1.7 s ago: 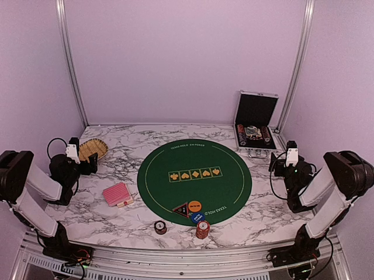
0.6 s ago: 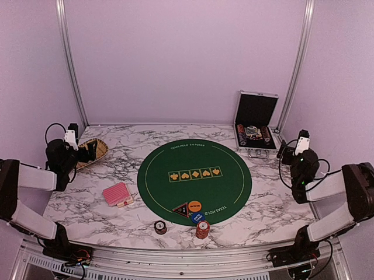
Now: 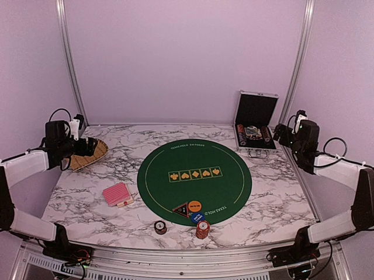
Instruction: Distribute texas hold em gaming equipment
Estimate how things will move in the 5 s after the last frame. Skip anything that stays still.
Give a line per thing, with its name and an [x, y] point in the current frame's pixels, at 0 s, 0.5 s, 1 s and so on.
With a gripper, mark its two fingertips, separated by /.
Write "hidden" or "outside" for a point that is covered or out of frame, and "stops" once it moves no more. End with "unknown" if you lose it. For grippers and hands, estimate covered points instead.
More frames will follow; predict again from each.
black triangular all-in marker: [182, 209] [182, 209] [182, 209] [182, 209] [182, 209] [182, 209] [180, 209] [176, 208] [172, 207] [166, 200] [160, 189]
robot's left gripper: [79, 139]/[97, 142] [75, 146]/[93, 150] [76, 154]/[93, 159] [78, 158]/[94, 164] [79, 159]/[95, 165] [79, 156]/[95, 163] stops
robot's right gripper: [276, 127]/[294, 134] [222, 143]/[242, 141] [173, 172]/[192, 162] [173, 194]/[189, 180] [177, 215]/[190, 198] [179, 215]/[189, 203] [182, 217]/[190, 206] [182, 216]/[188, 209] [175, 211]/[180, 206] [168, 206]/[173, 201] [160, 191]/[165, 188]

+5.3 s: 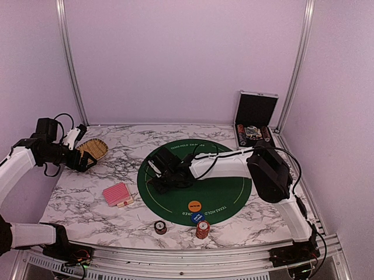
robot's right gripper: [157, 186]/[163, 182] [168, 185]/[182, 175] [188, 204]/[203, 191] [188, 207]/[202, 195] [190, 211]/[202, 199] [191, 210]/[200, 201] [193, 202]/[201, 195] [194, 178]/[203, 173] [193, 159]/[202, 155] [195, 155]/[203, 152] [193, 159]/[210, 151]

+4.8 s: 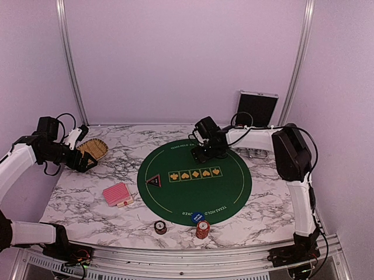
blue small blind button: [198, 218] [198, 218] [198, 218] [198, 218] [198, 218] [198, 218] [201, 215] [207, 213] [212, 210] [220, 209] [228, 208]
robot's right gripper: [195, 159]/[210, 153] [184, 178]/[202, 166] [185, 205]/[199, 193] [186, 213]/[198, 200] [192, 217]/[203, 203] [191, 218]/[202, 204] [191, 221]/[201, 206] [193, 217]/[202, 204] [204, 208]/[214, 198] [222, 203]/[233, 195] [215, 193]/[231, 183]

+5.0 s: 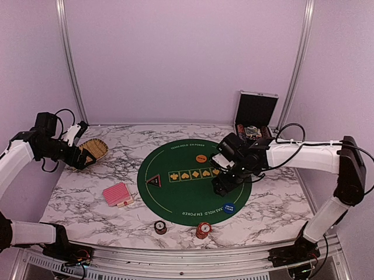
red poker chips: [205, 228] hidden hidden hidden hidden hidden hidden hidden hidden [216, 158] [216, 158]
robot's right gripper: [215, 192]/[231, 182] [202, 221]/[219, 202] [200, 237]/[214, 216] [199, 236]/[209, 221] [200, 233]/[206, 224] [199, 232]/[205, 224] [196, 223]/[202, 215] [204, 173]/[212, 169] [211, 156]/[218, 154] [211, 159]/[219, 156] [207, 147]/[221, 143]

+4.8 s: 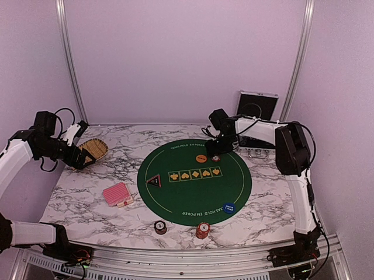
red poker chips: [204, 228] hidden hidden hidden hidden hidden hidden hidden hidden hidden [153, 195]
robot's right gripper: [208, 156]/[220, 153] [191, 162]/[209, 153] [191, 232]/[207, 210] [197, 237]/[210, 218] [197, 235]/[206, 221] [200, 231]/[206, 223] [195, 225]/[201, 217] [158, 204]/[164, 196] [153, 199]/[159, 193] [149, 197]/[157, 189] [146, 187]/[157, 178]

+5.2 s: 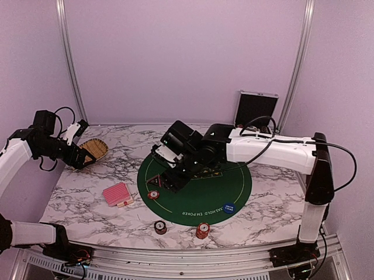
red poker chips: [204, 228] [204, 228] hidden hidden hidden hidden hidden hidden hidden hidden [218, 215]
robot's right gripper: [164, 188]/[178, 175] [198, 232]/[212, 214] [196, 233]/[208, 218] [198, 233]/[207, 221] [198, 232]/[205, 224] [199, 232]/[205, 224] [206, 219]/[212, 212] [213, 214]/[220, 208] [213, 217]/[220, 211] [213, 216]/[220, 211] [207, 204]/[217, 196]

